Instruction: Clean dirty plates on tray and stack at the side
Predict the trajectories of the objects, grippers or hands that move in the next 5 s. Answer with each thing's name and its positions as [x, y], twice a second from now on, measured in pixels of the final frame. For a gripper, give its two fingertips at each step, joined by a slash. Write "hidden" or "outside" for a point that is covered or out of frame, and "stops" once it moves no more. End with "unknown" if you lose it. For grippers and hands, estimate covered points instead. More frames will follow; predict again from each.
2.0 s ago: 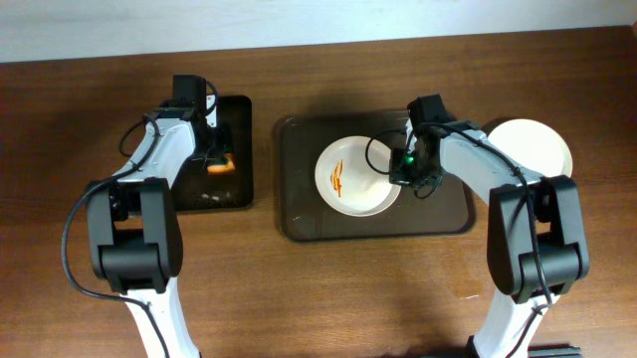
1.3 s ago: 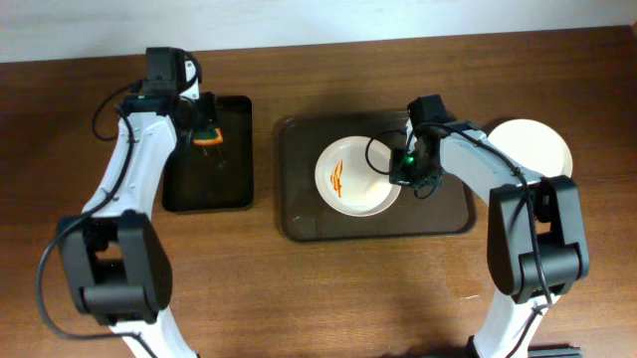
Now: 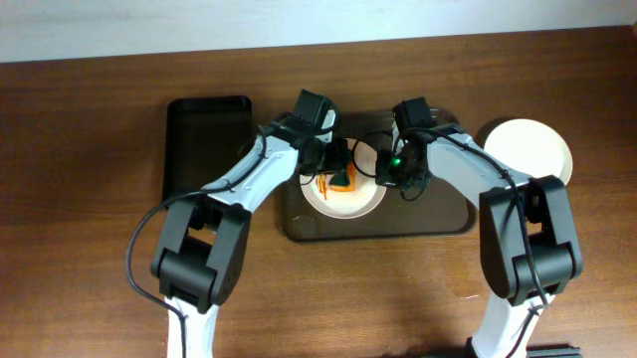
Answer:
green and orange sponge: [342, 179] [320, 181] [317, 179] [290, 179] [205, 152] [220, 160] [220, 160] [220, 160] [220, 165] [220, 170] [211, 143]
white plate: [343, 178] [339, 179] [338, 179] [337, 180] [337, 183] [342, 179] [345, 140] [381, 144] [370, 156] [358, 167] [351, 174]
robot's left gripper: [347, 162]/[347, 162] [315, 168]/[315, 168] [333, 159]/[333, 159] [299, 170]/[299, 170] [203, 151]/[203, 151] [190, 124]/[233, 116] [190, 124]/[233, 116] [189, 125]/[232, 116] [206, 136]/[235, 129] [214, 158]/[231, 156] [210, 116]/[210, 116]
robot's right gripper: [382, 180]/[382, 180] [381, 181]/[381, 181] [378, 182]/[379, 182] [375, 184]/[375, 184] [377, 184]/[378, 185] [390, 187]/[390, 187] [391, 129]/[391, 129] [424, 152]/[425, 152] [391, 179]/[392, 180] stops

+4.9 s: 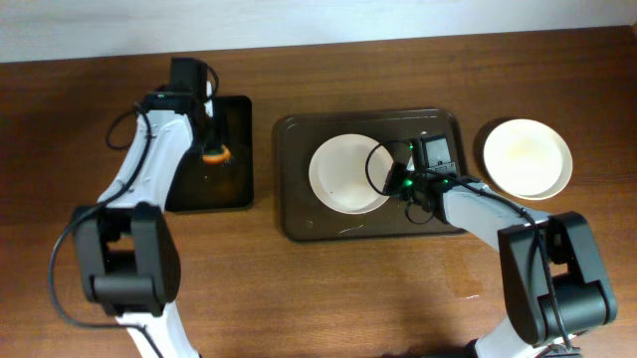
green and orange sponge: [215, 151] [196, 114] [218, 117] [309, 167] [334, 186] hidden [214, 148] stops
white plate: [351, 174] [351, 174] [349, 175] [336, 179] [332, 177] [307, 164] [306, 163] [306, 163] [374, 155] [472, 140] [523, 151]
large dark brown tray: [373, 174] [373, 174] [374, 174] [375, 174] [373, 174] [359, 174] stops
robot's left gripper: [217, 142]/[217, 142] [195, 114]/[195, 114] [212, 140]/[212, 140] [313, 161]/[313, 161] [339, 182]/[339, 182] [276, 163]/[276, 163] [212, 131]/[212, 131] [195, 151]/[236, 141] stops
robot's right gripper: [391, 180]/[392, 181] [391, 181]/[392, 181] [391, 181]/[392, 181] [377, 183]/[377, 183] [378, 183]/[379, 183] [377, 183]/[377, 183] [358, 146]/[377, 148] [342, 161]/[347, 161] [409, 129]/[409, 129] [430, 122]/[431, 122] [581, 185]/[583, 187]

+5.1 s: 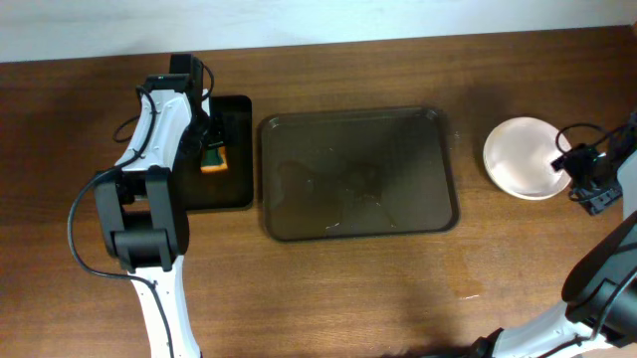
robot's left gripper: [195, 151]/[236, 141] [195, 151]/[236, 141] [195, 151]/[236, 141] [195, 151]/[236, 141] [195, 151]/[236, 141] [185, 137]/[229, 126] [166, 151]/[225, 161] [152, 221]/[212, 222] [150, 232]/[208, 231] [140, 238]/[196, 228] [140, 238]/[196, 228]
robot's right gripper: [553, 176]/[577, 204] [444, 192]/[494, 206] [438, 199]/[487, 211] [440, 207]/[490, 200] [432, 219]/[482, 209] stops

